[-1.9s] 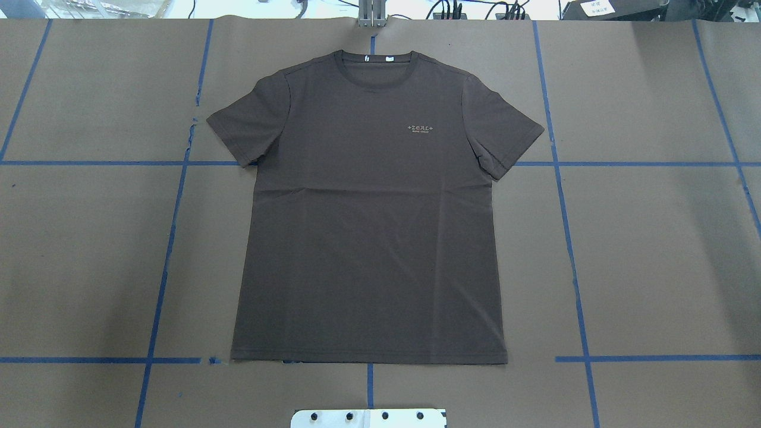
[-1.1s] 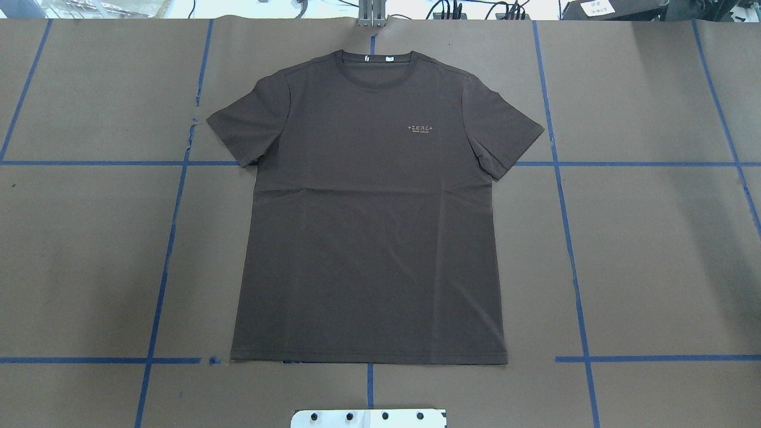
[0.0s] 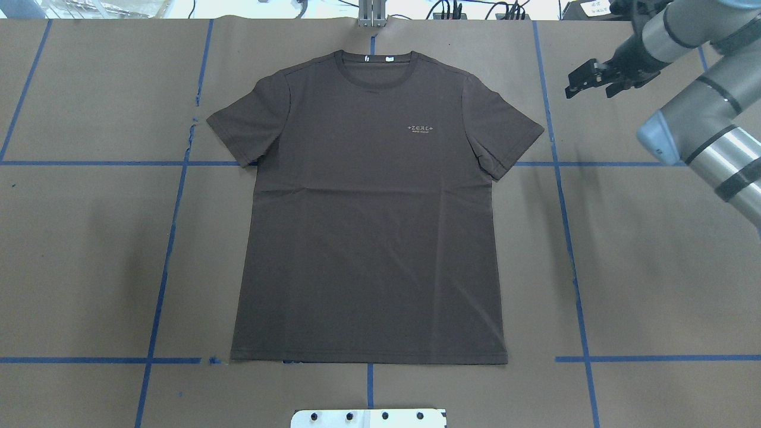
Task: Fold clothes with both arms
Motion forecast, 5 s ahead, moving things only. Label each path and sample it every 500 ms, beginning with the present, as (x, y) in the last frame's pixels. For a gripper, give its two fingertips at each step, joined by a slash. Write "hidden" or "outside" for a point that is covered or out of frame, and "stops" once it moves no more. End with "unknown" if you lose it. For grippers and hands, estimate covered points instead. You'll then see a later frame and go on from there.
robot's left gripper: outside outside outside outside outside outside outside outside outside outside outside/(0, 46)
robot's right gripper: (569, 96)/(606, 95) (527, 120)/(564, 118) (520, 130)/(556, 127) (516, 127)/(551, 124) (523, 129)/(539, 128) (525, 127)/(528, 127) (507, 111)/(508, 111) (467, 93)/(468, 93) (430, 107)/(431, 107) (412, 110)/(427, 108) (411, 108)/(450, 107)

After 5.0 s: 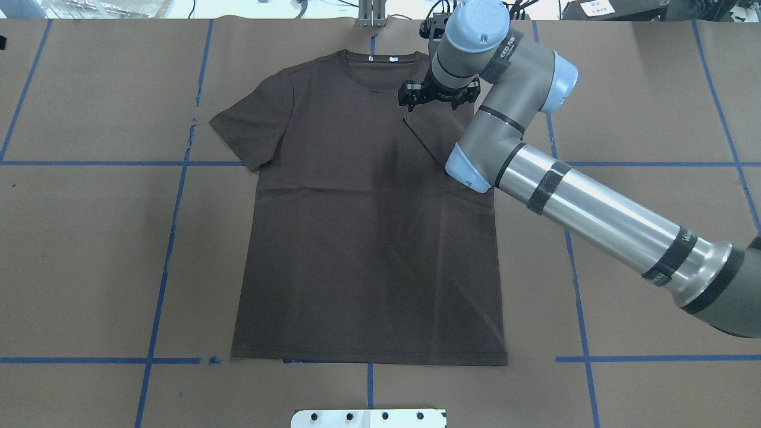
robot's left gripper: outside/(4, 46) (118, 73)/(160, 73) (179, 103)/(219, 99) (195, 116)/(233, 113) (198, 118)/(236, 115) (198, 119)/(236, 116) (202, 120)/(236, 118) (212, 120)/(233, 118) (229, 115)/(230, 115) (259, 95)/(260, 95) (303, 98)/(304, 98)
robot's right gripper: (412, 108)/(451, 107) (464, 111)/(508, 113) (490, 117)/(535, 116) (490, 118)/(535, 118) (489, 121)/(534, 120) stops

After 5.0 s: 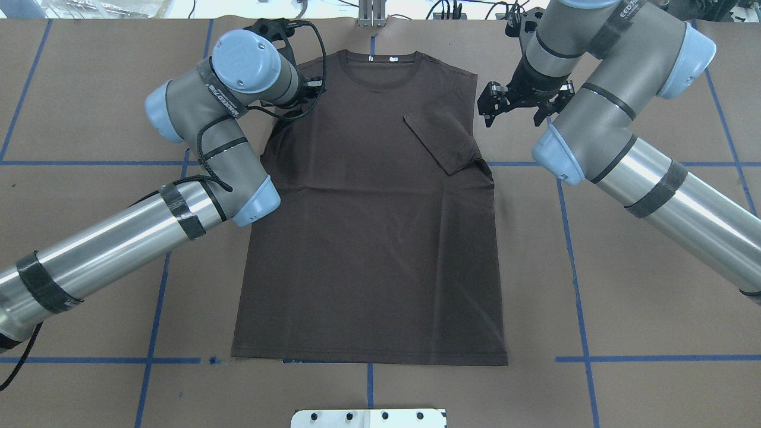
robot's left gripper: (304, 99)/(305, 99) (337, 119)/(338, 118) (329, 121)/(357, 114) (283, 147)/(325, 140) (258, 157)/(303, 151) (256, 158)/(301, 152) (254, 159)/(299, 153) (253, 158)/(297, 152) (252, 159)/(297, 153) (226, 208)/(270, 196) (231, 303)/(274, 282)
robot's right gripper: (488, 124)/(533, 123) (489, 125)/(534, 124) (491, 134)/(536, 134) (494, 208)/(538, 213) (488, 311)/(534, 319) (482, 348)/(528, 355) (483, 354)/(528, 361) (495, 360)/(509, 362) (500, 362)/(501, 362) (497, 357)/(498, 357) (496, 350)/(497, 350)

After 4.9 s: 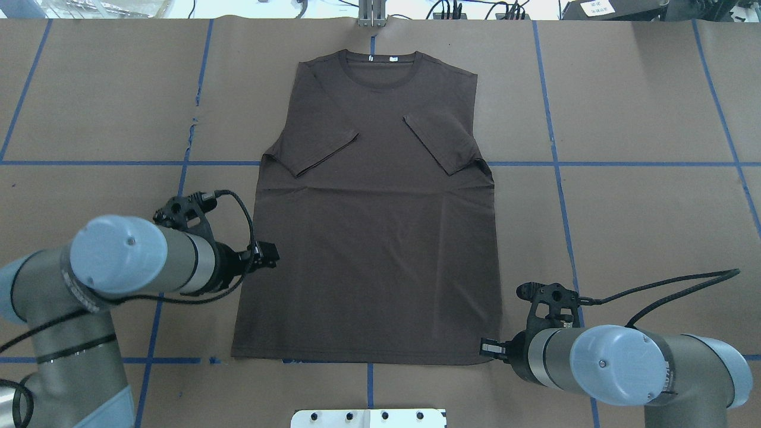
dark grey t-shirt: (373, 214) (373, 214) (373, 214) (373, 214) (371, 216) (374, 231) (381, 258) (386, 272) (384, 259) (381, 232) (378, 202)
robot's left gripper: (229, 281)/(273, 262) (228, 340)/(271, 319) (218, 356)/(263, 336) (222, 358)/(260, 341) (237, 352)/(248, 346) (243, 351)/(245, 350) (248, 364)/(249, 364) outside (256, 389)/(258, 389) (250, 260)/(252, 260) (248, 165)/(249, 164)
robot's right gripper: (496, 352)/(497, 352) (495, 346)/(496, 346) (494, 343)/(495, 344) (494, 342)/(495, 342) (494, 342)/(496, 343) (498, 341)/(499, 341) (526, 373)/(527, 374) (544, 426)/(546, 426) (516, 359)/(517, 359) (522, 252)/(524, 252) (509, 181)/(510, 181)

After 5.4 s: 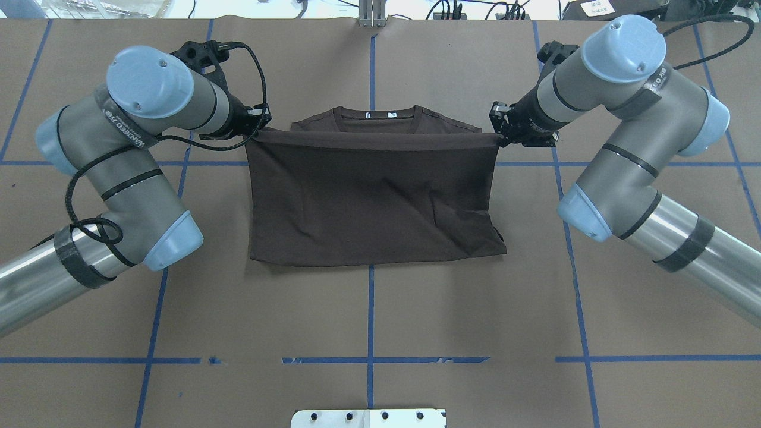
robot's left gripper: (253, 131)/(254, 131) (260, 124)/(261, 123) (269, 120)/(270, 119) (270, 120)/(271, 119) (274, 118)/(276, 117) (265, 118)/(288, 112) (245, 122)/(284, 112) (236, 125)/(275, 114) stops
robot's right gripper: (500, 143)/(501, 144) (490, 116)/(491, 116) (487, 107)/(487, 108) (487, 98)/(488, 98) (486, 100)/(486, 100) (481, 104)/(498, 112) (480, 136)/(517, 149) (479, 198)/(517, 207) (480, 223)/(518, 230) (485, 227)/(507, 231) (505, 236)/(505, 236)

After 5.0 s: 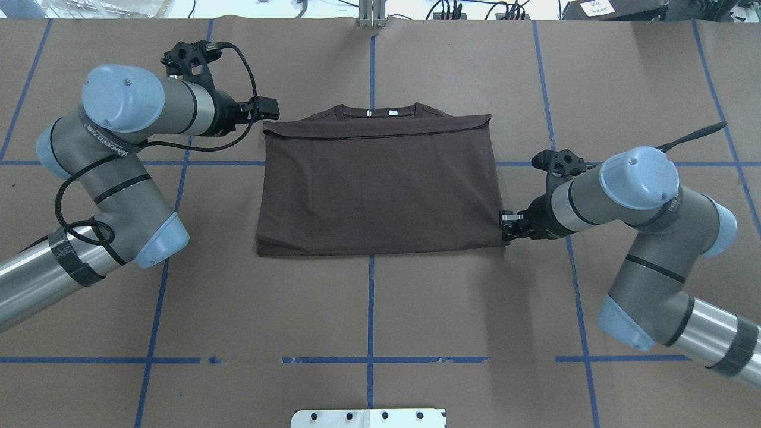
dark grey t-shirt: (380, 183) (433, 235) (466, 280) (471, 289) (471, 289) (471, 289) (471, 289) (471, 289) (465, 285) (429, 261) (391, 234)
robot's left gripper: (236, 125)/(276, 115) (238, 124)/(278, 114) (244, 122)/(284, 112) (250, 157)/(289, 145) (282, 238)/(322, 217) (303, 289)/(344, 268) (314, 294)/(350, 274) (331, 287)/(338, 283) (330, 273)/(330, 273) (298, 201)/(298, 201) (284, 135)/(285, 135)
robot's right gripper: (505, 237)/(506, 237) (551, 313)/(551, 313) (579, 404)/(581, 404) (517, 351)/(553, 345) (510, 282)/(549, 265) (496, 255)/(535, 239) (494, 246)/(533, 231) (497, 240)/(537, 226) (500, 237)/(539, 223) stops

